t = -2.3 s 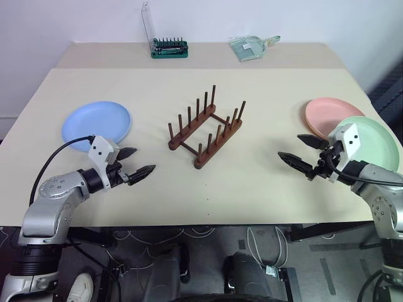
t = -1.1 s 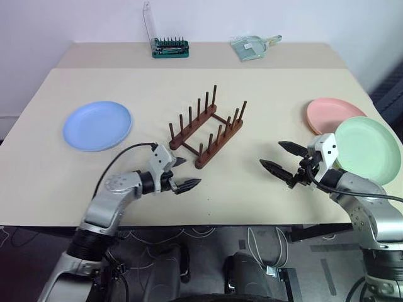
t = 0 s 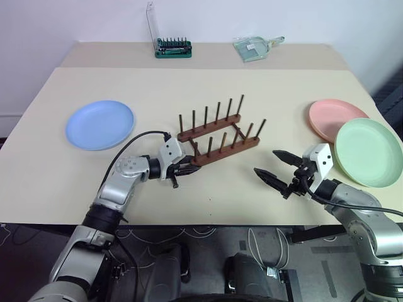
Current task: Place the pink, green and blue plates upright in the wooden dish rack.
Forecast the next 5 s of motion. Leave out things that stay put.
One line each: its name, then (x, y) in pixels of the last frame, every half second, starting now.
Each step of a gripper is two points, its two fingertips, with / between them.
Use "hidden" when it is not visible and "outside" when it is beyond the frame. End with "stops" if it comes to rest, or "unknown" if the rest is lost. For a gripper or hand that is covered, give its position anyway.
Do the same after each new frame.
wooden dish rack: (219, 133) (243, 147) (243, 147) (243, 147) (243, 135) (243, 128) stops
pink plate: (336, 120) (336, 120) (336, 120) (336, 120) (336, 120) (336, 120) (336, 120) (336, 120) (336, 119) (330, 112) (327, 70)
green plate: (365, 150) (365, 150) (365, 150) (365, 150) (365, 150) (365, 150) (365, 150) (365, 150) (367, 153) (371, 156) (369, 162)
left gripper: (195, 158)/(201, 167) (208, 161)/(213, 172) (198, 154)/(202, 176) (201, 180)/(203, 182) (205, 160)/(206, 162) (205, 148)/(207, 150) (203, 155)/(204, 157) (202, 162)/(203, 164) stops
right gripper: (254, 169)/(272, 151) (265, 173)/(288, 157) (273, 171)/(288, 158) (275, 180)/(276, 178) (270, 164)/(272, 162) (269, 154)/(271, 152) (281, 152)/(290, 145) (298, 137)/(312, 127) (302, 128)/(311, 119) (299, 128)/(304, 123) (298, 96)/(303, 92)

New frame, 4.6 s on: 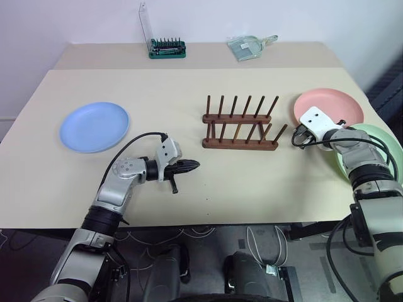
pink plate: (329, 111) (327, 60) (294, 45) (285, 66) (291, 77) (288, 94) (285, 106) stops
green plate: (372, 157) (369, 164) (369, 164) (369, 164) (369, 164) (369, 164) (369, 164) (369, 164) (369, 164) (386, 74) (303, 26)
left gripper: (199, 163)/(200, 165) (200, 164)/(201, 165) (201, 160)/(201, 162) (201, 156)/(201, 158) (201, 150)/(202, 152) (201, 149)/(201, 151) (202, 149)/(203, 150) (208, 149)/(209, 151) (212, 152)/(213, 154) stops
right gripper: (298, 128)/(302, 124) (298, 87)/(303, 84) (295, 57)/(308, 54) (293, 67)/(305, 67) (299, 74)/(308, 74) (299, 77)/(307, 77) (309, 89)/(320, 88) (333, 152)/(357, 140) (339, 169)/(347, 163) (350, 95)/(358, 91) (295, 27)/(315, 25)

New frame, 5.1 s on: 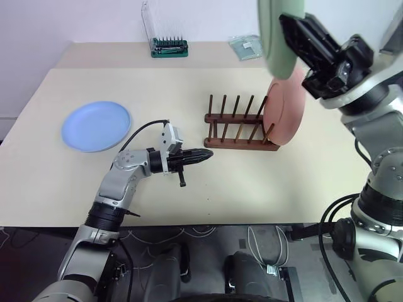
green plate: (281, 19) (258, 72) (256, 89) (255, 100) (255, 103) stops
blue plate: (96, 126) (96, 126) (96, 126) (96, 126) (96, 126) (96, 126) (94, 123) (101, 124) (157, 42) (193, 49) (196, 59)
left gripper: (212, 152)/(213, 154) (210, 152)/(211, 154) (210, 151)/(210, 153) (210, 151)/(211, 153) (194, 141)/(199, 144) (113, 93)/(139, 101) (68, 140)/(73, 134) (67, 129)/(70, 128) (108, 28)/(113, 26) (143, 29)/(147, 28) (140, 33)/(154, 32)
right gripper: (281, 15)/(303, 13) (259, 64)/(271, 65) (257, 69)/(267, 70) (255, 64)/(268, 65) (249, 64)/(269, 57) (212, 120)/(230, 87) (202, 133)/(215, 99) (203, 139)/(215, 106) (196, 118)/(207, 83) (191, 115)/(195, 88) (191, 110)/(189, 103)

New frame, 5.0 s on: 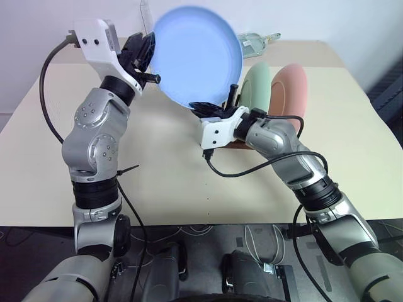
blue plate: (196, 59) (191, 47) (200, 41) (216, 65) (218, 69) (220, 68) (222, 67) (223, 66) (224, 64) (224, 71) (221, 94)
left gripper: (140, 33)/(154, 32) (47, 11)/(79, 0) (129, 105)/(154, 119) (160, 128)/(178, 149) (163, 128)/(181, 149) (167, 126)/(185, 147) (167, 126)/(185, 147) (165, 128)/(183, 149) (164, 131)/(181, 152) (165, 130)/(182, 150) (166, 126)/(184, 148)
right gripper: (191, 110)/(189, 103) (183, 98)/(183, 93) (187, 65)/(200, 61) (210, 69)/(223, 69) (213, 70)/(225, 70) (215, 68)/(227, 70) (217, 65)/(230, 67) (218, 64)/(231, 66) (220, 60)/(233, 63) (220, 67)/(233, 69) (217, 79)/(229, 82)

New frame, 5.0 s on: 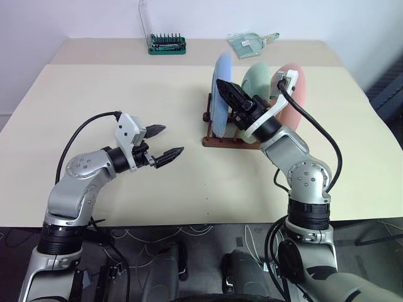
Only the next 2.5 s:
green plate: (254, 103) (264, 104) (267, 105) (269, 105) (267, 105) (259, 104)
left gripper: (166, 126)/(184, 148) (167, 127)/(185, 148) (171, 133)/(187, 155) (177, 141)/(190, 164) (179, 143)/(191, 166) (178, 144)/(191, 167)
right gripper: (217, 79)/(229, 82) (211, 67)/(234, 64) (242, 90)/(258, 86) (280, 126)/(284, 123) (279, 127)/(281, 124) (269, 126)/(270, 123)

